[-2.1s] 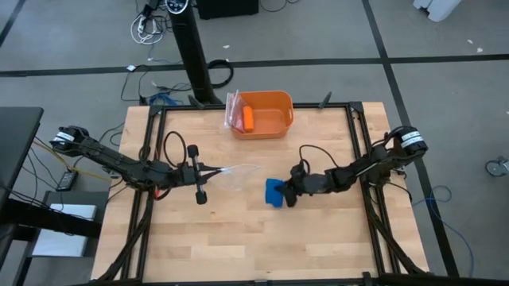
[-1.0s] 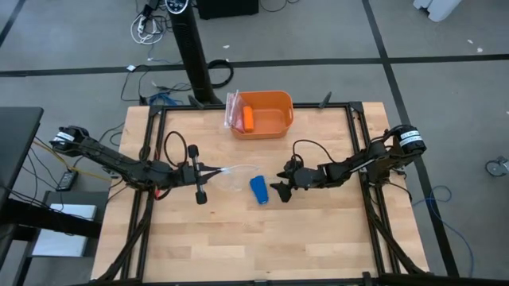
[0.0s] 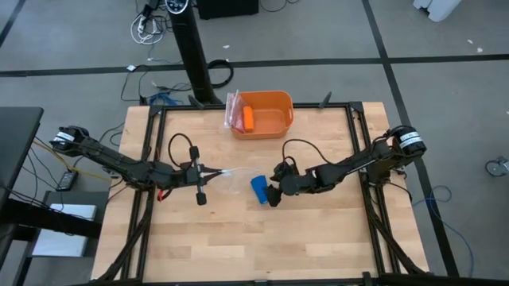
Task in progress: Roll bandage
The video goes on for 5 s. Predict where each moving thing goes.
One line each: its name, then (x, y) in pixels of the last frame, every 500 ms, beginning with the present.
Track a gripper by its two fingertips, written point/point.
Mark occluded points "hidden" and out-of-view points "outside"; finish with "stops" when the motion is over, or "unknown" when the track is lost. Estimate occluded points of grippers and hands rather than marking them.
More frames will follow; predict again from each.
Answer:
blue bandage roll: (260, 189) (259, 189) (265, 189) (270, 188) (254, 182) (252, 178) (249, 180) (246, 184) (244, 188) (245, 193) (244, 194)
clear zip bag: (235, 180) (235, 180) (235, 180) (234, 184) (232, 191) (231, 193) (229, 195) (227, 197) (225, 201) (226, 207) (228, 206)
robot's left gripper: (225, 171)/(225, 172) (225, 172)/(225, 172) (225, 172)/(225, 172) (225, 178)/(225, 178) (226, 183)/(226, 183) (226, 184)/(226, 184) (226, 183)/(226, 183) (226, 182)/(226, 182) (232, 190)/(232, 190) stops
robot's right gripper: (262, 188)/(270, 179) (254, 198)/(265, 187) (266, 200)/(267, 198) (286, 190)/(286, 188) (264, 185)/(264, 182) (264, 178)/(264, 175) (263, 184)/(263, 181) (260, 192)/(259, 189) (256, 182)/(255, 179) (260, 196)/(259, 194) (253, 197)/(252, 194)

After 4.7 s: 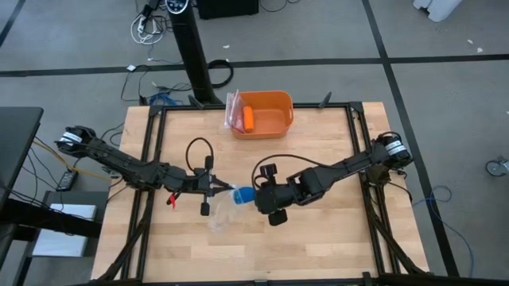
blue bandage roll: (245, 195) (244, 194) (244, 191) (248, 191) (253, 192) (252, 203) (253, 210) (256, 197) stops
clear zip bag: (227, 209) (229, 204) (233, 198) (241, 195) (248, 195) (251, 202) (252, 207) (255, 198) (258, 193) stops
robot's left gripper: (235, 188)/(235, 188) (235, 189)/(235, 189) (240, 194)/(240, 194) (251, 192)/(251, 192) (248, 191)/(248, 191) (241, 193)/(241, 193) (239, 193)/(239, 193) (239, 192)/(239, 192) (242, 189)/(242, 189) stops
robot's right gripper: (258, 195)/(258, 192) (252, 196)/(251, 194) (255, 192)/(255, 189) (258, 194)/(257, 190) (262, 200)/(260, 186) (274, 188)/(273, 169) (275, 206)/(276, 192) (270, 199)/(270, 191) (264, 189)/(264, 189) (265, 186)/(265, 186) (269, 187)/(269, 187)

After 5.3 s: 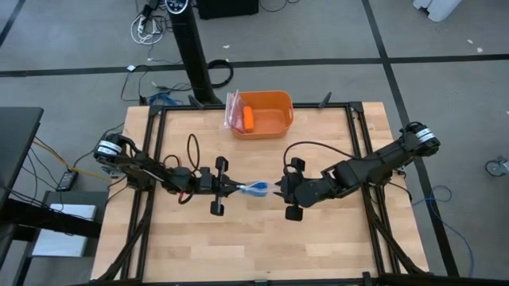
blue bandage roll: (255, 190) (262, 194) (268, 191) (268, 191) (264, 194) stops
robot's left gripper: (245, 186)/(245, 186) (260, 183)/(260, 183) (266, 182)/(266, 183) stops
robot's right gripper: (274, 191)/(275, 185) (266, 185)/(267, 174) (266, 187)/(265, 179) (264, 183)/(264, 182) (268, 184)/(268, 183) (275, 186)/(275, 185) (283, 191)/(282, 186) (274, 188)/(274, 176) (268, 186)/(268, 179) (270, 183)/(270, 181) (276, 188)/(276, 186)

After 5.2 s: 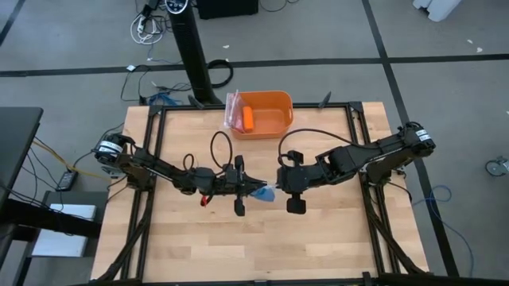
blue bandage roll: (262, 192) (264, 193) (265, 194) (266, 193) (266, 191) (258, 153) (254, 114) (262, 116) (257, 124) (255, 128) (254, 128)
clear zip bag: (264, 190) (265, 190) (265, 191) (266, 191) (266, 188) (260, 146) (257, 105) (265, 107) (266, 117) (267, 123) (266, 123)
robot's left gripper: (266, 183)/(266, 183) (266, 183)/(266, 183) (266, 183)/(266, 183) (266, 183)/(266, 183) (266, 182)/(266, 183) (256, 132)/(256, 132) (257, 104)/(257, 104) (261, 104)/(261, 104) (264, 121)/(264, 121) stops
robot's right gripper: (279, 189)/(279, 188) (289, 190)/(289, 188) (296, 190)/(296, 188) (302, 193)/(302, 191) (310, 193)/(312, 184) (307, 189)/(310, 175) (302, 186)/(305, 172) (302, 188)/(305, 174) (291, 152)/(298, 140) (270, 127)/(277, 127) (264, 110)/(271, 114)

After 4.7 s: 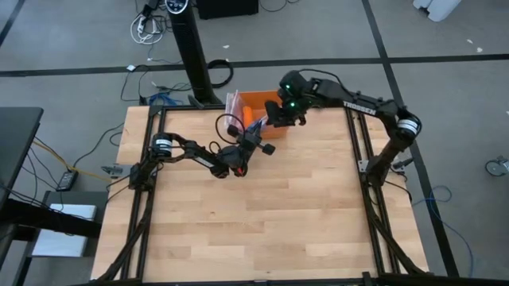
blue bandage roll: (254, 128) (254, 128) (254, 127) (254, 123) (258, 119) (265, 118) (266, 110) (259, 120) stops
clear zip bag: (266, 123) (266, 123) (264, 123) (259, 119) (261, 114) (267, 111) (268, 104) (259, 114) stops
robot's left gripper: (261, 121)/(261, 121) (262, 122)/(262, 122) (263, 122)/(263, 122) (264, 126)/(264, 127) (273, 140)/(277, 144) (252, 153)/(253, 156) (244, 156)/(245, 157) (236, 156)/(236, 156) (236, 157)/(236, 158) (236, 159)/(236, 159) (232, 157)/(232, 158)
robot's right gripper: (267, 125)/(275, 127) (268, 110)/(275, 115) (261, 115)/(267, 119) (264, 117)/(265, 117) (267, 111)/(267, 111) (269, 109)/(269, 109) (269, 106)/(269, 106) (259, 114)/(259, 114) (256, 115)/(257, 115) (249, 121)/(252, 117) (260, 122)/(260, 122)

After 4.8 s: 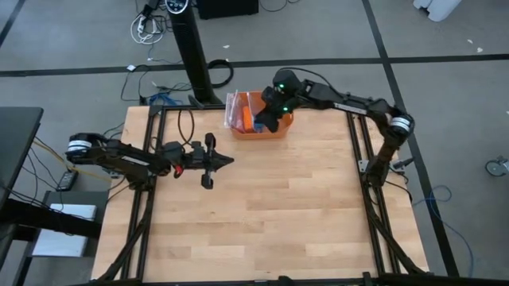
robot's left gripper: (234, 160)/(234, 160) (227, 157)/(227, 158) (211, 159)/(211, 159) (203, 159)/(203, 160) (197, 157)/(197, 158) (198, 158)/(198, 158) (199, 154)/(199, 154) stops
robot's right gripper: (253, 123)/(255, 118) (269, 136)/(269, 136) (296, 147)/(296, 147) (321, 151)/(321, 151) (324, 149)/(324, 149) (323, 159)/(323, 159) (319, 162)/(319, 162) (317, 169)/(317, 169) (317, 158)/(317, 158) (318, 151)/(318, 151) (318, 151)/(318, 151)

